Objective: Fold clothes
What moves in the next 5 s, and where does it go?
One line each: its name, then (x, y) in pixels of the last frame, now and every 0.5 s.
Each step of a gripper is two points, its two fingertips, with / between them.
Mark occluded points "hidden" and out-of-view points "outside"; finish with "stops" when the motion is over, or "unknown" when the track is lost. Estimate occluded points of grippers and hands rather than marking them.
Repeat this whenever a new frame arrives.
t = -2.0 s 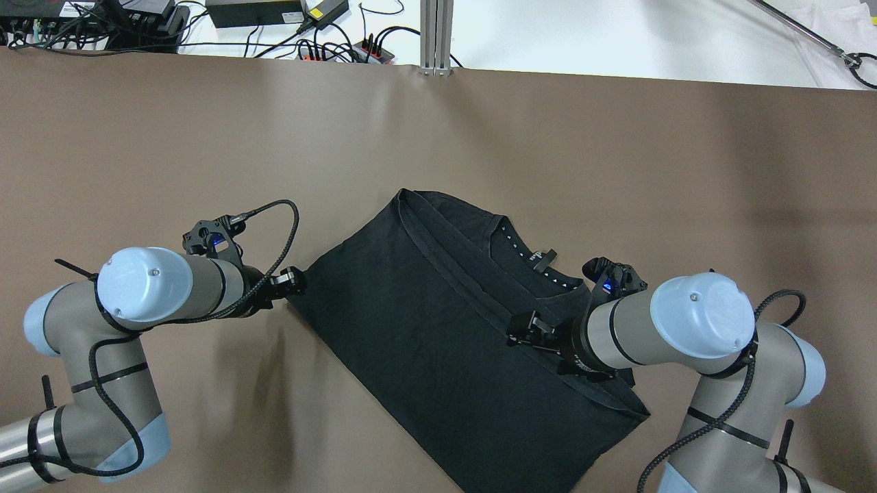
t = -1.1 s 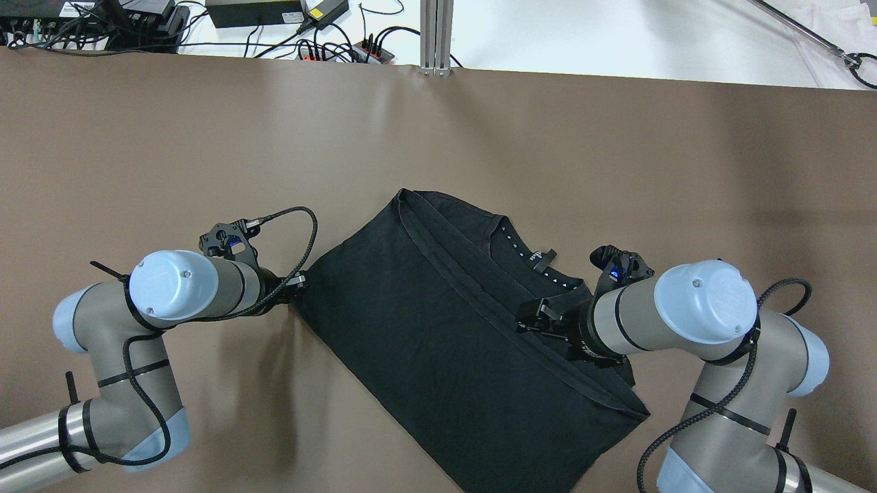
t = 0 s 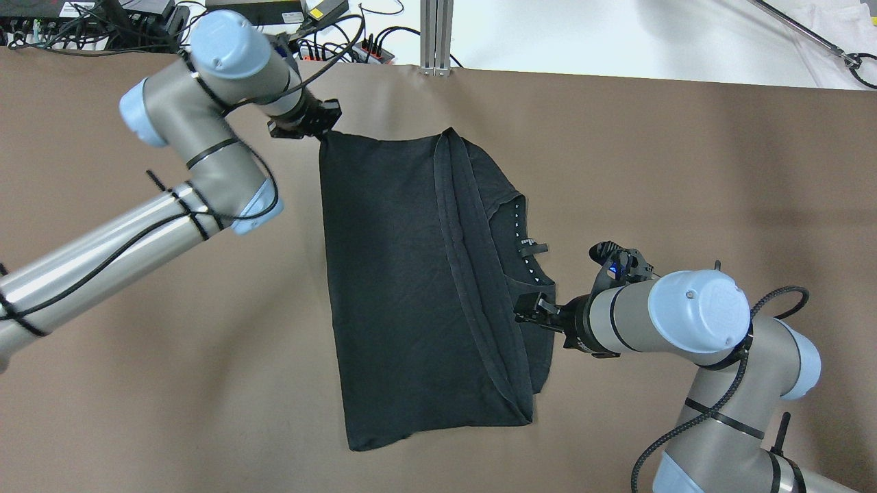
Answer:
black T-shirt: (429, 285) (417, 252) (415, 249) (415, 251) (415, 251) (415, 251) (415, 251) (415, 251) (415, 251) (436, 277) (452, 299)
robot's left gripper: (323, 138)/(323, 138) (359, 85)/(360, 85) (355, 89)/(383, 80) (331, 97)/(374, 83) (317, 106)/(360, 92) stops
robot's right gripper: (520, 317)/(565, 342) (507, 312)/(550, 335) (492, 308)/(535, 329) (465, 338)/(495, 338) (452, 363)/(473, 353) (447, 371)/(465, 361) (447, 364)/(460, 357) (453, 365)/(465, 359) (462, 361)/(463, 361) (513, 391)/(514, 391) (539, 418)/(540, 418)

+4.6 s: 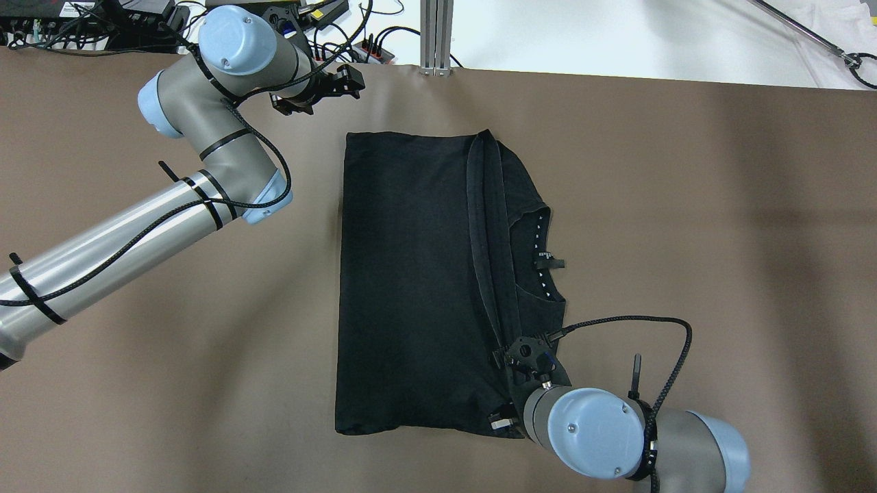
black T-shirt: (443, 286) (455, 303) stops
robot's right gripper: (516, 403)/(517, 403) (542, 420)/(547, 418) (501, 360)/(547, 350) (490, 343)/(537, 330) (494, 346)/(539, 329) (509, 348)/(553, 329) (548, 340)/(591, 317) (538, 316)/(582, 294) (500, 300)/(545, 283) (493, 310)/(538, 294) (498, 314)/(542, 297)

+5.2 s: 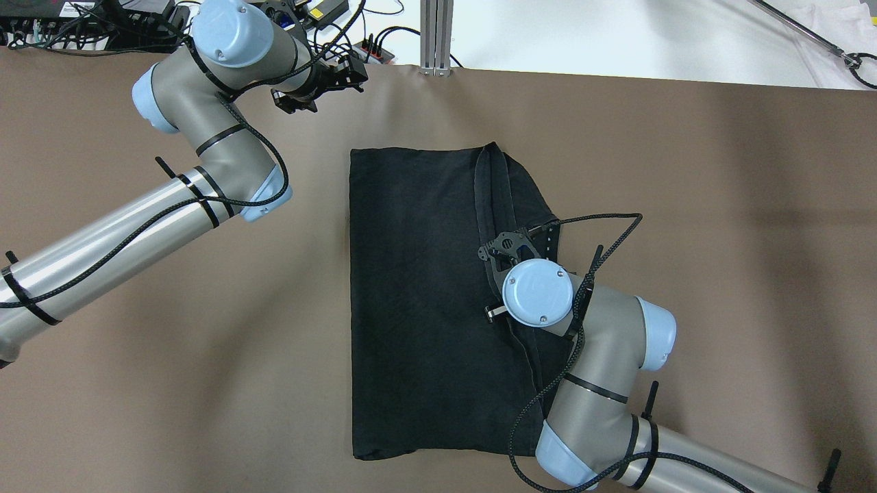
robot's right gripper: (505, 309)/(548, 291) (531, 289)/(572, 268) (526, 271)/(567, 251) (491, 240)/(534, 223) (489, 235)/(531, 219) (533, 219)/(572, 201) (510, 219)/(555, 216) (499, 293)/(546, 313) (523, 367)/(563, 392) (534, 409)/(566, 428) (535, 413)/(563, 428)

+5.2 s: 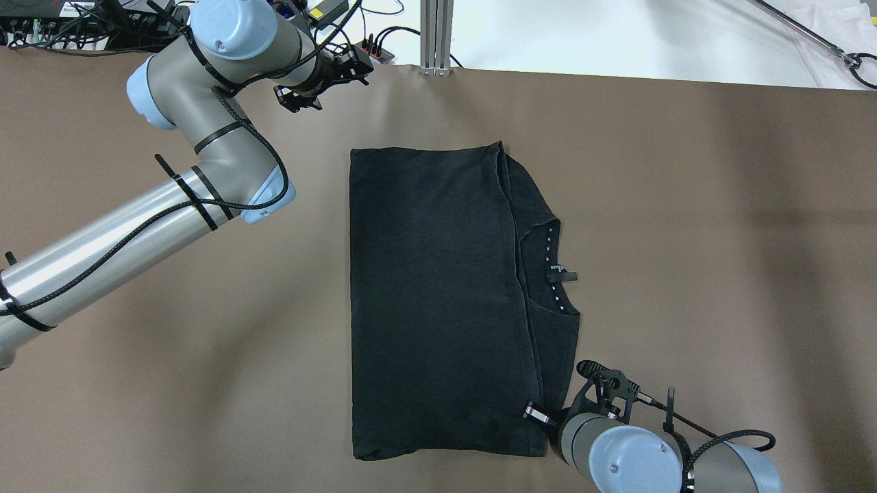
black T-shirt: (455, 303) (454, 303) (446, 307) (436, 314) (436, 315) (436, 315) (436, 315) (436, 315) (436, 315) (435, 315) (435, 304)
robot's left gripper: (322, 103)/(364, 80) (321, 104)/(363, 81) (315, 108)/(357, 86) (284, 148)/(325, 123) (267, 273)/(308, 245) (287, 406)/(328, 380) (297, 454)/(334, 432) (306, 451)/(328, 437) (310, 448)/(323, 440) (311, 446)/(312, 445) (312, 387)/(313, 386)
robot's right gripper: (536, 413)/(561, 427) (542, 420)/(544, 421) (511, 423)/(512, 424) (499, 443)/(500, 444) (503, 445)/(504, 446) (503, 445)/(504, 445) (504, 444)/(505, 444) (506, 444)/(507, 444) (505, 444)/(507, 444) (505, 443)/(506, 443) (513, 385)/(514, 386)

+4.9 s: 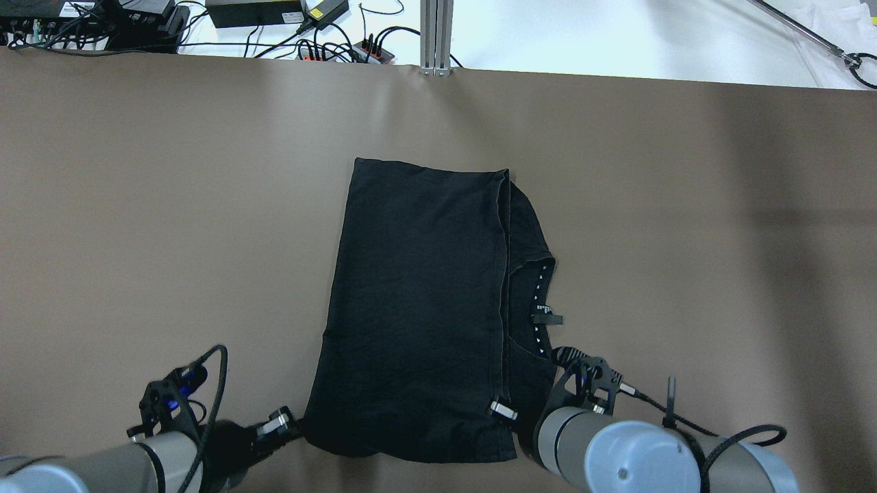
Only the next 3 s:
black T-shirt: (434, 315) (436, 275) (437, 234) (436, 225) stops
robot's left gripper: (306, 427)/(307, 426) (328, 273)/(329, 272) (351, 156)/(352, 155) (349, 123)/(365, 109) (335, 117)/(373, 93) (218, 85)/(264, 88) outside/(48, 74)
robot's right gripper: (508, 417)/(509, 418) (517, 285)/(518, 286) (509, 206)/(511, 207) (516, 156)/(542, 170) (528, 144)/(568, 159) (635, 139)/(679, 133) (805, 135)/(853, 114)

